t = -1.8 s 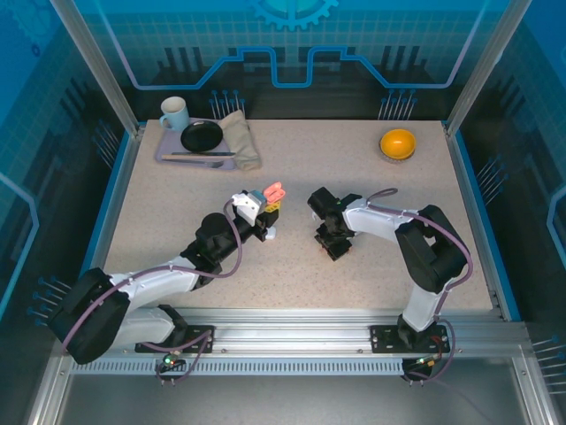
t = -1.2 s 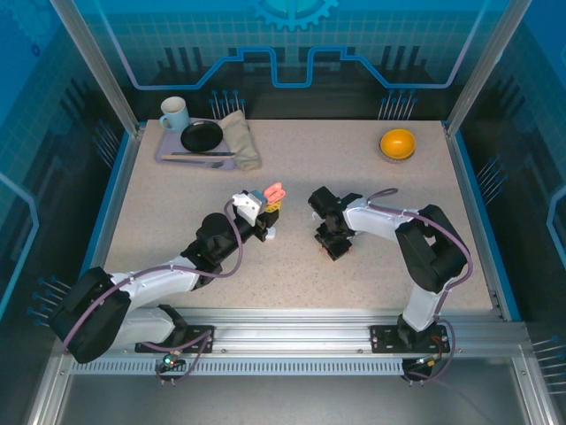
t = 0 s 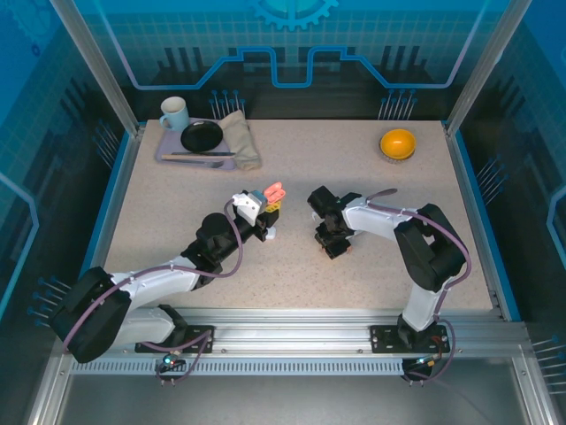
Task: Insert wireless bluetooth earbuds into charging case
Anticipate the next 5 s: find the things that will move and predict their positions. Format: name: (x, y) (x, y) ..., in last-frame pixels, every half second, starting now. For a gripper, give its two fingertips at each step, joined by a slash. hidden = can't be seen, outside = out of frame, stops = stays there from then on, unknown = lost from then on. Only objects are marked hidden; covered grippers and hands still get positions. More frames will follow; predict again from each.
pink charging case: (274, 193) (274, 193) (274, 192) (276, 188) (283, 178) (292, 169) (294, 168) stops
robot's left gripper: (271, 195)/(276, 199) (271, 195)/(276, 199) (270, 196)/(276, 200) (272, 190)/(278, 194) (281, 180)/(287, 184) (292, 171)/(297, 175) stops
robot's right gripper: (330, 243)/(334, 251) (329, 237)/(334, 242) (330, 211)/(336, 215) (337, 171)/(344, 173) (321, 152)/(328, 153) (304, 152)/(311, 151) (300, 157)/(306, 156) (298, 161)/(304, 161) stops

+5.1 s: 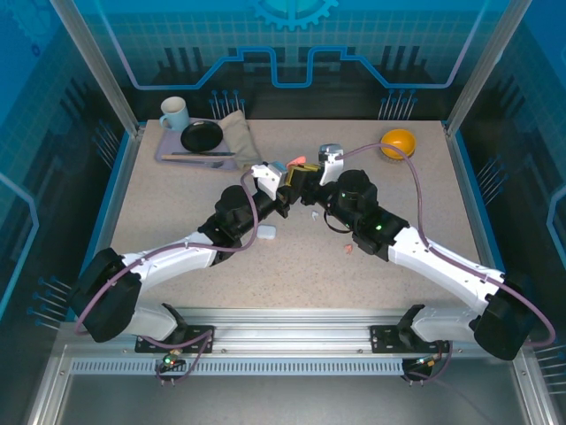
pink charging case: (296, 166) (296, 166) (296, 166) (296, 166) (291, 174) (279, 183) stops
pink earbud: hidden hidden hidden (293, 174) (288, 180) (275, 189) stops
robot's left gripper: (294, 170)/(300, 174) (294, 170)/(300, 175) (294, 170)/(300, 174) (294, 169)/(300, 173) (289, 177)/(294, 181) (276, 185)/(282, 189) stops
robot's right gripper: (299, 165)/(305, 164) (298, 166)/(307, 165) (295, 162)/(309, 162) (299, 154)/(318, 156) (341, 155)/(359, 165) (350, 213)/(372, 221) (346, 237)/(364, 238) (345, 242)/(360, 242) stops

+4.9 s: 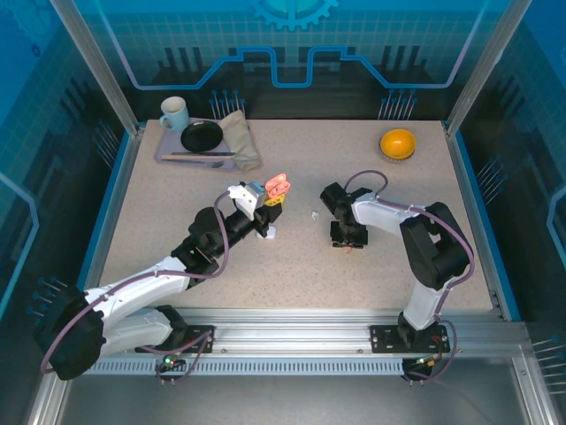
pink charging case: (277, 186) (277, 186) (277, 186) (278, 186) (279, 187) (290, 182) (299, 178) (307, 173) (313, 169) stops
pink earbud: (274, 191) (274, 191) (274, 191) (274, 191) (276, 192) (286, 188) (296, 183) (303, 178) (310, 174) stops
robot's left gripper: (275, 188)/(280, 192) (275, 188)/(280, 192) (275, 188)/(280, 192) (275, 188)/(281, 192) (276, 189)/(282, 193) (285, 184)/(290, 189) (302, 179)/(307, 184) (309, 172)/(314, 178) stops
robot's right gripper: (348, 242)/(358, 243) (349, 243)/(358, 244) (352, 243)/(361, 244) (353, 237)/(361, 239) (354, 217)/(361, 219) (355, 173)/(364, 175) (347, 142)/(356, 143) (338, 144)/(346, 143) (330, 150)/(337, 148) (326, 155)/(333, 153) (328, 155)/(334, 154)

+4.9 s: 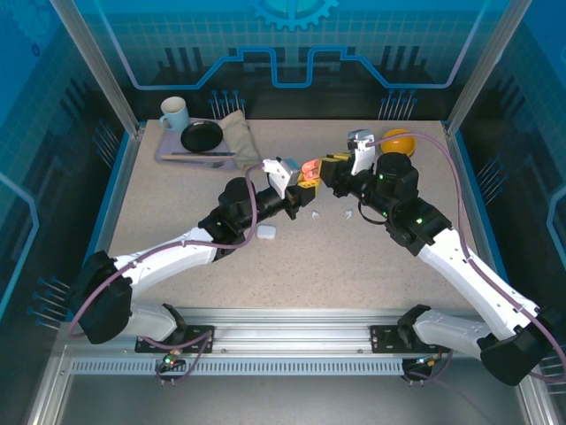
pink charging case: (313, 169) (313, 169) (313, 169) (314, 170) (314, 172) (312, 186) (311, 197) (313, 198) (307, 185) (301, 165) hidden
pink earbud: (310, 174) (310, 174) (310, 174) (310, 175) (310, 177) (308, 191) (307, 202) (310, 201) hidden hidden hidden
pink earbud: hidden hidden (319, 172) hidden (320, 174) (318, 188) (317, 199) (320, 199) hidden hidden hidden
robot's left gripper: (312, 172)/(317, 177) (312, 172)/(317, 178) (312, 172)/(317, 178) (313, 172)/(318, 178) (312, 174)/(317, 179) (307, 191)/(311, 197) (310, 197)/(313, 204) (312, 194)/(316, 200) (303, 176)/(308, 181) (303, 176)/(308, 176) (298, 189)/(303, 188)
robot's right gripper: (328, 155)/(334, 154) (327, 157)/(333, 156) (325, 163)/(331, 161) (322, 165)/(337, 161) (336, 144)/(355, 143) (319, 148)/(339, 149) (320, 162)/(339, 163) (318, 180)/(332, 180) (342, 185)/(360, 189) (351, 205)/(367, 211) (351, 205)/(367, 211)

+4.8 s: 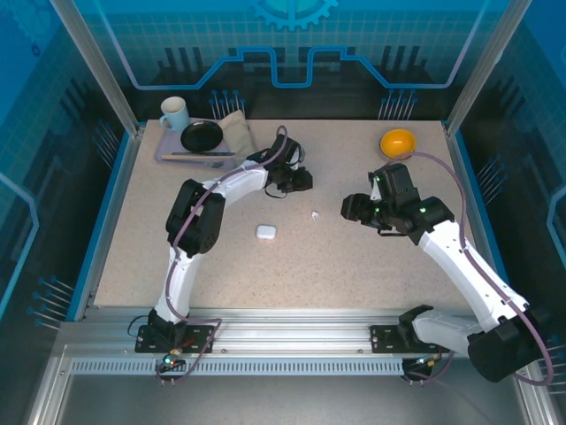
white charging case: (266, 232) (266, 232) (266, 232) (266, 232) (266, 232) (267, 233) (267, 234) (271, 236) (283, 237) (305, 233) (309, 227)
robot's left gripper: (302, 184)/(308, 184) (291, 192)/(301, 190) (279, 183)/(298, 181) (255, 156)/(282, 154) (201, 172)/(232, 163) (178, 180)/(207, 163) (178, 183)/(207, 166) (178, 185)/(207, 168) (191, 192)/(218, 177) (232, 223)/(252, 213) (268, 227)/(284, 224)
robot's right gripper: (351, 205)/(368, 212) (350, 204)/(367, 210) (347, 199)/(367, 206) (314, 217)/(339, 222) (267, 211)/(292, 214) (262, 220)/(285, 222) (262, 228)/(285, 230) (263, 228)/(283, 232) (289, 238)/(306, 242) (313, 231)/(329, 240) (310, 213)/(321, 226)

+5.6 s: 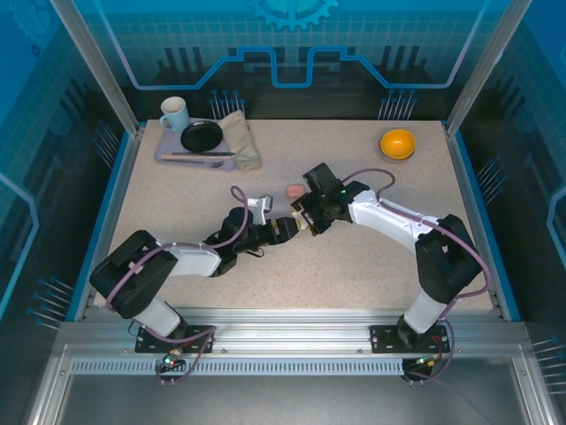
white charging case: (302, 220) (302, 220) (302, 220) (300, 215) (297, 211) stops
robot's left gripper: (287, 222)/(299, 221) (293, 220)/(303, 218) (297, 215)/(304, 214) (298, 214)/(302, 214) (298, 218)/(302, 217) (294, 205)/(297, 205) stops
robot's right gripper: (302, 207)/(311, 222) (301, 206)/(310, 221) (301, 206)/(310, 221) (301, 204)/(310, 221) (326, 172)/(339, 193) (322, 194)/(339, 200) (306, 198)/(321, 201) (307, 201)/(321, 204) (323, 202)/(337, 207) (308, 193)/(321, 197) (301, 196)/(314, 200)

